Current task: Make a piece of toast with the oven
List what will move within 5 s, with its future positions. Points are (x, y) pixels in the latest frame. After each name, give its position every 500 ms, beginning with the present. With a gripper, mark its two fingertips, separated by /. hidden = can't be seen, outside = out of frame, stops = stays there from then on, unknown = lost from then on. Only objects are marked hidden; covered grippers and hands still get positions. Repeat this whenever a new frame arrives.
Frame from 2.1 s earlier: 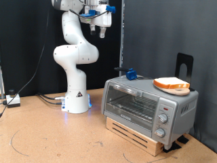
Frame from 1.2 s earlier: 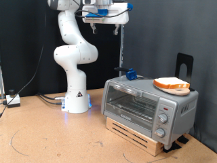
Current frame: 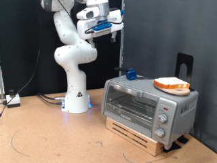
glass oven door with handle: (130, 107) (130, 107) (130, 107) (130, 107) (130, 107) (130, 107) (129, 107) (127, 108) (125, 109) (122, 112) (120, 115)
gripper: (95, 47)/(111, 43) (96, 59)/(111, 52) (95, 74)/(111, 67) (101, 79)/(116, 71) (105, 87)/(119, 81) (108, 93)/(123, 87) (105, 94)/(121, 88) (99, 95)/(115, 89) (93, 96)/(110, 92) (85, 103)/(104, 100) (84, 112)/(103, 110)

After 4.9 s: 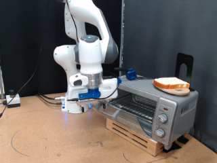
glass oven door with handle: (120, 114) (118, 119) (115, 128) (114, 136) stops
gripper: (84, 111)/(103, 108) (82, 119)/(102, 117) (76, 131)/(96, 130) (70, 140)/(90, 140) (64, 142)/(84, 141) (69, 136)/(89, 131) (81, 120)/(97, 108) (85, 103)/(101, 91) (98, 97)/(112, 83) (118, 83)/(125, 69) (126, 74)/(128, 63)

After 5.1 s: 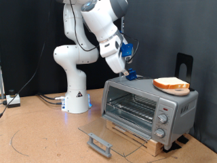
gripper: (127, 73)/(129, 62) (140, 57)/(135, 49) (141, 47)/(133, 40) (142, 44)/(133, 39) (133, 45)/(127, 41) (125, 50)/(121, 46) (124, 52)/(117, 48) (127, 57)/(121, 54) (130, 66)/(124, 61) (134, 71)/(127, 66) (136, 74)/(128, 69)

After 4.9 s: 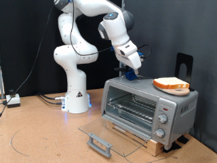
gripper: (136, 73)/(128, 69) (136, 75)/(129, 71) (135, 76)/(128, 72) (136, 78)/(129, 73) (137, 77)/(130, 72) (136, 76)/(131, 73) (136, 76)/(132, 73) (137, 77)/(131, 73) (138, 76)/(130, 72) (137, 76)/(128, 72) (136, 76)/(128, 72)

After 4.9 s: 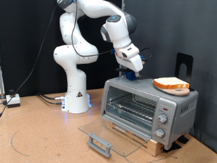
fork with blue grip block: (133, 74) (133, 74) (132, 74) (132, 74) (132, 74) (132, 74) (132, 74) (132, 75) (132, 72) (132, 69) (130, 63)
gripper: (136, 76)/(128, 72) (134, 75)/(129, 73) (134, 75)/(129, 73) (133, 75)/(129, 73) (133, 75)/(128, 73) (135, 76)/(127, 72) (135, 78)/(126, 73) (135, 78)/(127, 73) (133, 77)/(129, 74) (134, 72)/(130, 70) (132, 65)/(128, 64)

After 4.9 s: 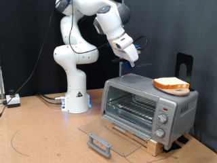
fork with blue grip block: (130, 64) (128, 63) (115, 65) (108, 65) (110, 69) (113, 76) (120, 82) (130, 81) (132, 81) (133, 78) (136, 79)
gripper: (132, 66)/(128, 64) (129, 65)/(126, 63) (115, 67)/(114, 65) (107, 68)/(107, 66) (108, 72)/(108, 70) (111, 79)/(110, 76) (118, 85)/(117, 82) (128, 83)/(127, 81) (130, 83)/(128, 81) (132, 80)/(130, 78) (133, 81)/(131, 78)

